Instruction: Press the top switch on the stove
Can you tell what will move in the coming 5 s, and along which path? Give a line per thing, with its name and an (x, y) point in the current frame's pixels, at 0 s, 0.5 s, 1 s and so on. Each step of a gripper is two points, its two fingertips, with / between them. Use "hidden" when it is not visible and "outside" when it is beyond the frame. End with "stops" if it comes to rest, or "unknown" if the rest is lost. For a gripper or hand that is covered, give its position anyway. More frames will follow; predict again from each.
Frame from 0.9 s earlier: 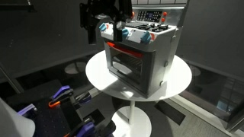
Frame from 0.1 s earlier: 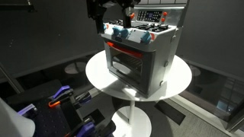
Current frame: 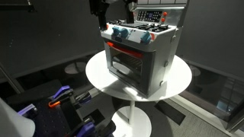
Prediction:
black robot gripper: (104, 30)/(130, 23) (124, 10)/(150, 1) (142, 6)/(166, 0) (144, 7)/(167, 2) (146, 9)/(169, 4) (151, 9)/(173, 5) (157, 10)/(177, 8) (160, 12)/(180, 11) (162, 13)/(181, 12) (163, 15)/(182, 13) (159, 17)/(178, 16)

